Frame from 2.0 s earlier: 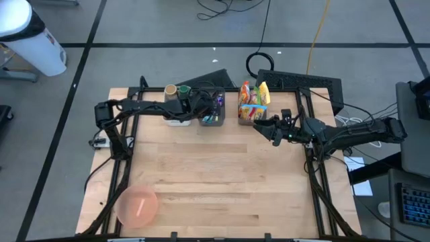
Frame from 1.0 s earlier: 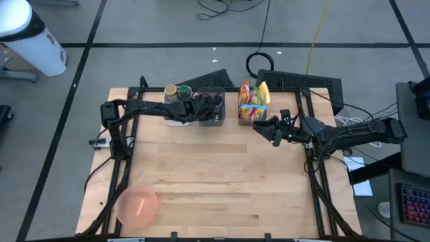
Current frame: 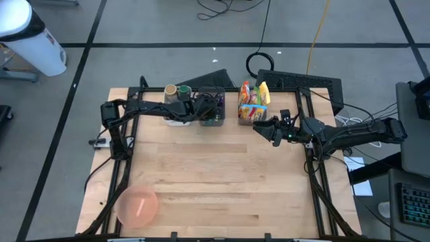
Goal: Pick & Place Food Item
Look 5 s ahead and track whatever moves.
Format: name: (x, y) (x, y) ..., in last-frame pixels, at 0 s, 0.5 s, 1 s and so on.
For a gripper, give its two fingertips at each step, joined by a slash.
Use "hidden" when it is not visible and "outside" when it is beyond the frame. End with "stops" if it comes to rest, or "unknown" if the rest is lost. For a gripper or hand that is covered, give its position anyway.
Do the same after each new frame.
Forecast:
robot's left gripper: (214, 112)/(215, 112) (213, 113)/(218, 112) (213, 112)/(219, 113) (221, 100)/(227, 103) (222, 110)/(227, 114) (219, 92)/(220, 98) (193, 89)/(193, 93) (168, 96)/(168, 97) (156, 112)/(156, 112) (150, 125)/(150, 125) (158, 126)/(158, 126)
robot's right gripper: (253, 127)/(253, 122) (253, 127)/(253, 122) (253, 127)/(253, 122) (253, 127)/(253, 122) (254, 126)/(254, 121) (272, 115)/(271, 112) (293, 106)/(293, 106) (316, 101)/(316, 101) (286, 112)/(286, 112) (278, 118)/(278, 118) (275, 119)/(275, 119)

